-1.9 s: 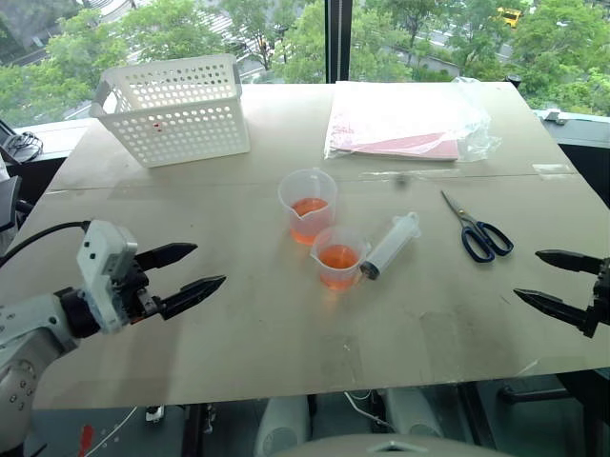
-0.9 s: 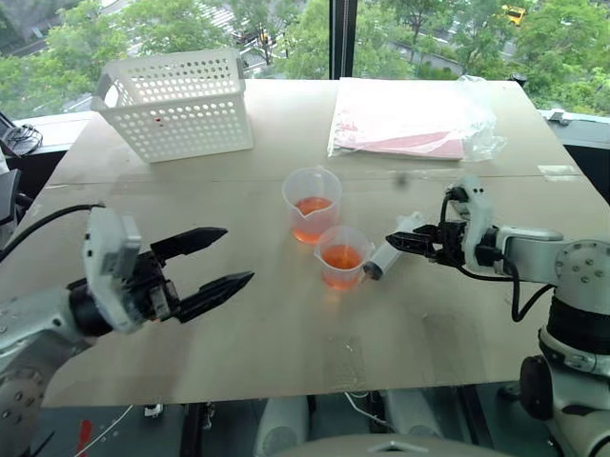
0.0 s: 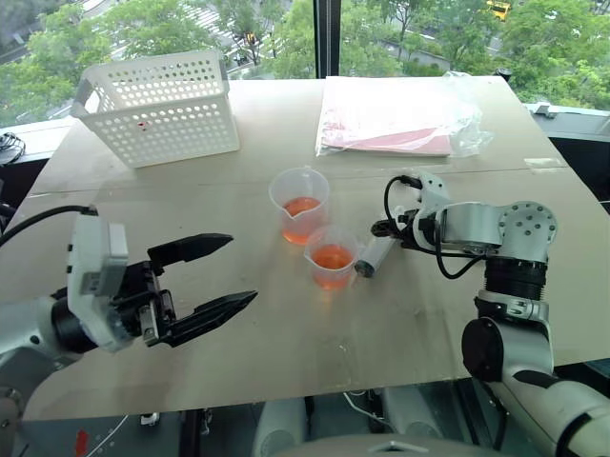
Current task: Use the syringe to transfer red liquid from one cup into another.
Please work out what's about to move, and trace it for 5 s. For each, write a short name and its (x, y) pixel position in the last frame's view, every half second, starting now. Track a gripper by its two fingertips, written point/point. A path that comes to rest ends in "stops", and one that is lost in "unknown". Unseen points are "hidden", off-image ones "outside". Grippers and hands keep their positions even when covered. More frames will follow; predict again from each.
clear plastic syringe: (383, 245) (419, 248) (393, 151) (367, 55) (325, 90) (302, 139) (289, 168) (283, 167) stops
left gripper: (234, 238)/(258, 292) (238, 235)/(264, 289) (224, 217)/(256, 265) (211, 198)/(248, 240) (196, 159)/(236, 199) (183, 120)/(225, 159) (201, 78)/(241, 123) (243, 81)/(270, 125) (266, 98)/(277, 120) (277, 109)/(280, 116) (277, 107)/(280, 115)
right gripper: (376, 225)/(371, 230) (407, 228)/(400, 234) (393, 125)/(371, 137) (379, 21)/(341, 40) (334, 58)/(302, 77) (309, 112)/(282, 131) (294, 145)/(270, 165) (286, 145)/(262, 166) stops

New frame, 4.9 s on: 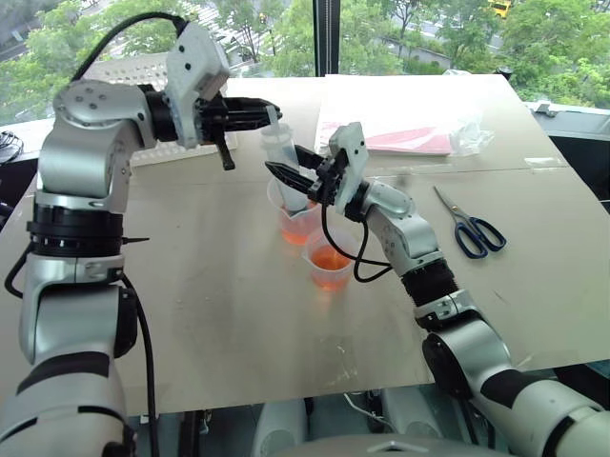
clear plastic syringe: (285, 164) (278, 164) (271, 165) (273, 121) (295, 76) (329, 182) (323, 201) (315, 204) (317, 201) (317, 201) (321, 205)
left gripper: (279, 109)/(282, 115) (266, 101)/(274, 115) (253, 93)/(265, 115) (210, 178)/(227, 205) (209, 243)/(222, 276) (247, 248)/(256, 287) (250, 223)/(258, 259) (280, 145)/(293, 177) (286, 141)/(297, 172) (302, 131)/(306, 150) (311, 144)/(314, 158)
right gripper: (287, 144)/(265, 163) (280, 148)/(259, 168) (274, 152)/(253, 173) (279, 105)/(252, 126) (307, 65)/(272, 81) (334, 168)/(311, 191) (328, 186)/(307, 210) (320, 189)/(298, 216) (322, 184)/(301, 211) stops

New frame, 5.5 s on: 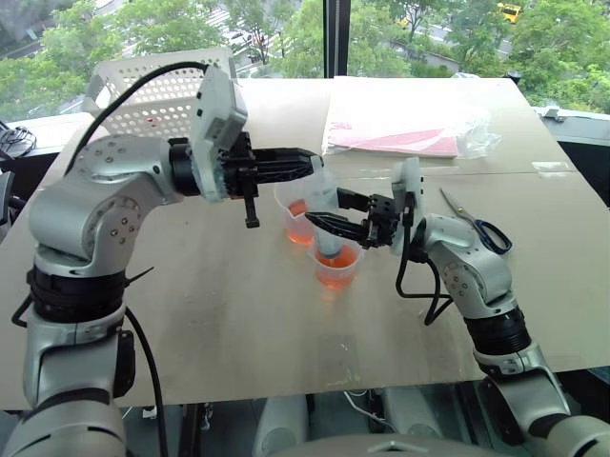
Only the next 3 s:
clear plastic syringe: (325, 209) (325, 200) (326, 188) (381, 173) (429, 186) (419, 222) (417, 221)
left gripper: (319, 156)/(322, 165) (310, 137)/(321, 162) (299, 114)/(320, 159) (265, 165)/(292, 213) (238, 241)/(265, 291) (237, 257)/(265, 310) (212, 231)/(247, 264)
right gripper: (326, 189)/(305, 214) (327, 178)/(305, 204) (329, 165)/(305, 192) (381, 149)/(360, 171) (426, 164)/(409, 181) (427, 201)/(411, 225) (456, 208)/(437, 244)

